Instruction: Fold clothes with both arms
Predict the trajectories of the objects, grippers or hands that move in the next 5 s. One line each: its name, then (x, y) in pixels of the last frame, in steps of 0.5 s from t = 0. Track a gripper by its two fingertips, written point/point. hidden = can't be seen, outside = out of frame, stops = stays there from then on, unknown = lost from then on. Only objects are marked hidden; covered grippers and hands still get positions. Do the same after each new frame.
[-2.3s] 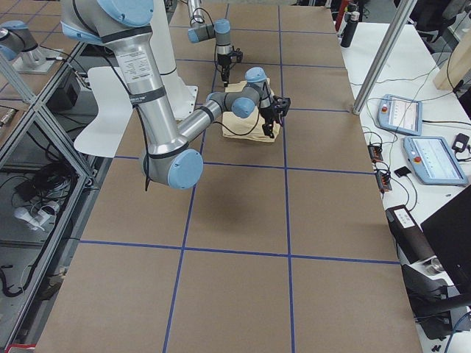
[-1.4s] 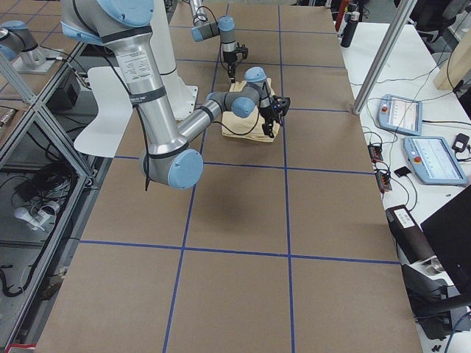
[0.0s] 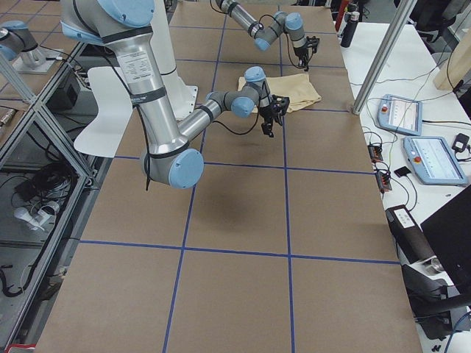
pale yellow shirt: (278, 95) (278, 95) (278, 95) (278, 95) (278, 95) (278, 95) (278, 95) (276, 96) (272, 99) (267, 102) (265, 103)
robot's left gripper: (306, 70)/(306, 71) (305, 65)/(301, 73) (302, 63)/(296, 71) stops
robot's right gripper: (277, 123)/(272, 137) (278, 116)/(273, 129) (279, 103)/(272, 115) (271, 106)/(266, 116) (266, 112)/(263, 117) (264, 111)/(261, 116) (262, 112)/(260, 115) (256, 113)/(255, 114) (243, 115)/(242, 118) (245, 99)/(242, 109) (249, 88)/(246, 100)

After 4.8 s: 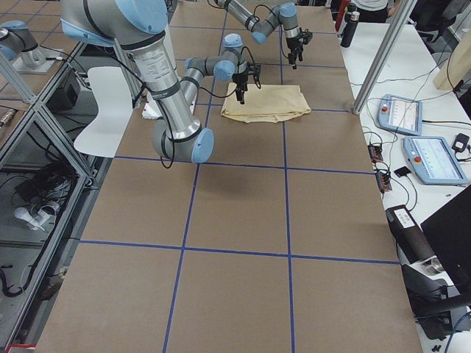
robot's left gripper: (300, 62)/(295, 70) (300, 62)/(294, 70) (300, 62)/(294, 70) (300, 62)/(294, 70) (300, 62)/(294, 70) (300, 62)/(294, 70) (300, 62)/(294, 69) (296, 63)/(290, 70) (275, 65)/(269, 69) (247, 67)/(244, 72) (236, 75)/(234, 82)
robot's right gripper: (246, 92)/(243, 104) (250, 88)/(249, 101) (245, 93)/(247, 103) (240, 101)/(246, 109) (237, 106)/(244, 114) (236, 111)/(243, 118) (239, 121)/(246, 128) (238, 122)/(245, 130) (248, 109)/(252, 121) (250, 104)/(252, 117) (250, 104)/(252, 116)

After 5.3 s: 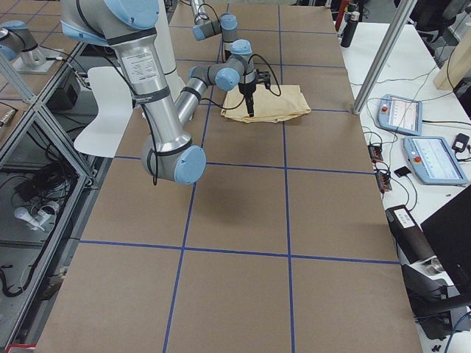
robot's right gripper: (250, 104)/(252, 117) (250, 104)/(251, 117) (250, 105)/(251, 117) (249, 105)/(251, 118) (249, 105)/(250, 118) (249, 105)/(250, 118) (247, 105)/(248, 118) (251, 106)/(250, 119) (248, 112)/(247, 121) (246, 115)/(245, 123) (244, 117)/(244, 123)

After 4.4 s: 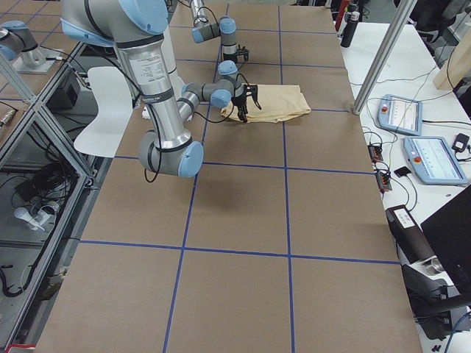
pale yellow shirt: (265, 103) (265, 103) (265, 103) (263, 103) (256, 102) (249, 101) (247, 102) (257, 105) (262, 106) (268, 108) (273, 109)
robot's left gripper: (233, 85)/(233, 85) (233, 85)/(233, 85) (233, 85)/(233, 85) (233, 85)/(233, 85) (231, 82)/(231, 83) (217, 74)/(217, 74) (218, 71)/(218, 72) (243, 70)/(243, 70) (261, 72)/(261, 72) (272, 80)/(272, 80) (276, 80)/(276, 81)
robot's right gripper: (246, 114)/(246, 122) (244, 117)/(244, 123) (244, 118)/(244, 120) (242, 118)/(242, 119) (241, 114)/(241, 114) (223, 106)/(223, 106) (226, 105)/(226, 105) (248, 105)/(248, 105) (266, 102)/(266, 103) (280, 111)/(280, 111) (285, 115)/(284, 116)

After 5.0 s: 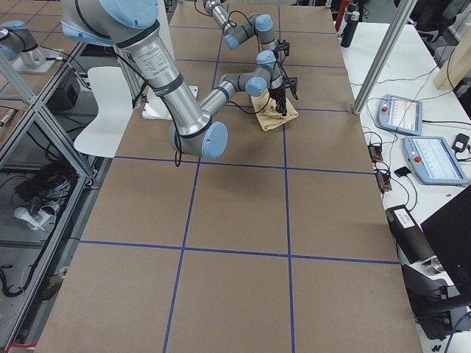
robot's left gripper: (277, 79)/(277, 81) (282, 66)/(278, 74) stops
robot's right gripper: (285, 114)/(285, 115) (280, 93)/(277, 103) (263, 90)/(264, 100) (259, 98)/(269, 102) (256, 103)/(266, 105) (262, 103)/(267, 104) (266, 104)/(271, 106) (262, 103)/(269, 105) (262, 104)/(268, 106) (266, 104)/(266, 104) (280, 102)/(280, 102)

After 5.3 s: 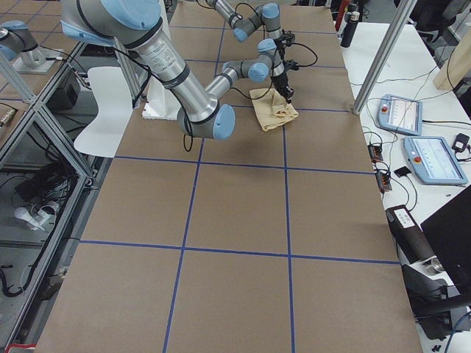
robot's left gripper: (283, 65)/(278, 72) (281, 65)/(276, 72) (280, 64)/(275, 71) (280, 52)/(274, 59) (287, 24)/(279, 33) (283, 5)/(275, 13) outside/(274, 5) outside/(266, 0) outside/(261, 1) outside/(257, 0) outside
robot's right gripper: (289, 103)/(289, 103) (293, 105)/(297, 107) (295, 90)/(301, 100) (291, 104)/(294, 117) (289, 141)/(295, 156) (271, 198)/(278, 220) (244, 226)/(248, 252) (246, 222)/(247, 249) stops

